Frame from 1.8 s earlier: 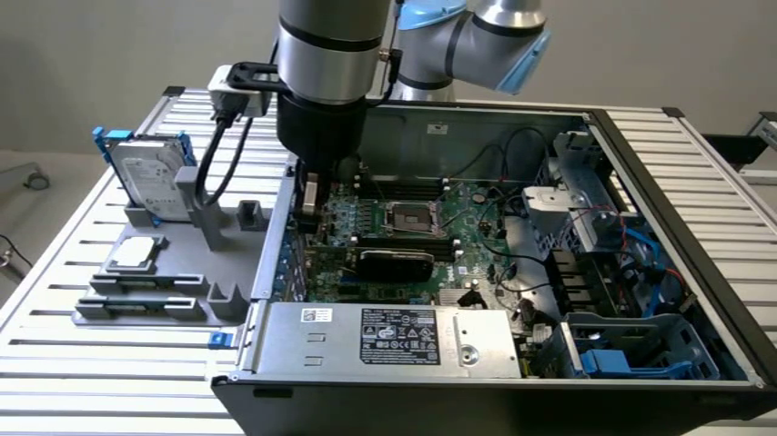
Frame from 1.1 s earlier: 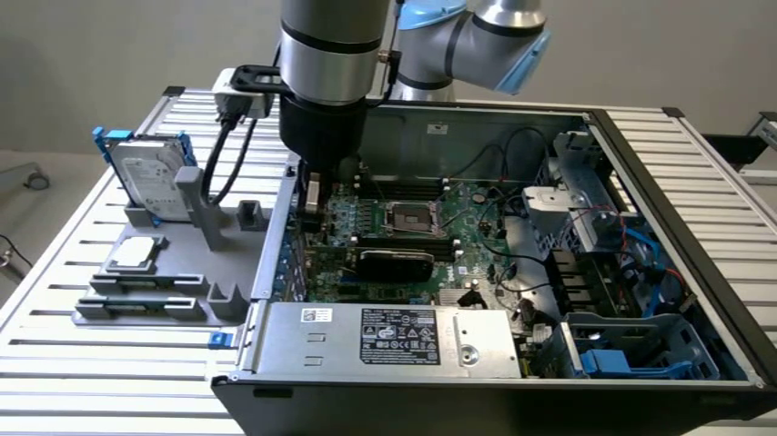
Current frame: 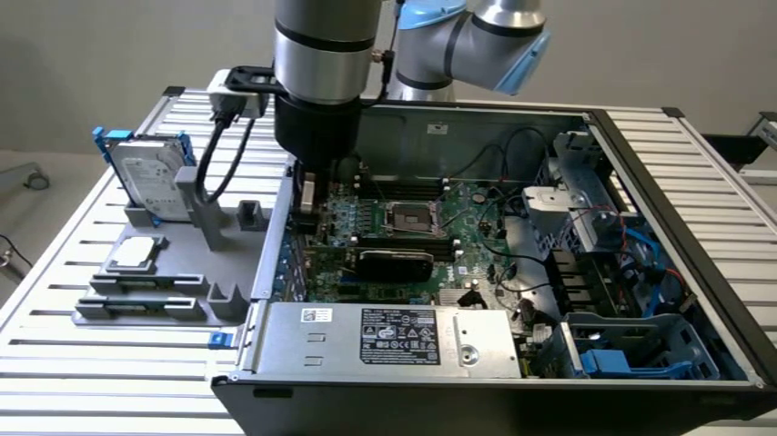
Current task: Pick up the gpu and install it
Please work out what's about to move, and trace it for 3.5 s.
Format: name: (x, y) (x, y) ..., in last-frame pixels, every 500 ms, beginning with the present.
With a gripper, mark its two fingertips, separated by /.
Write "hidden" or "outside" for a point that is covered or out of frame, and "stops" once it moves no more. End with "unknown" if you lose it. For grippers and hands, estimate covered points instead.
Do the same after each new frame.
gripper: (307, 230)/(306, 230) (305, 231)/(305, 232) (305, 231)/(305, 231) (305, 230)/(305, 230) (310, 226)/(310, 226) (322, 224)/(322, 224) (331, 219)/(331, 220) (339, 212)/(339, 212)

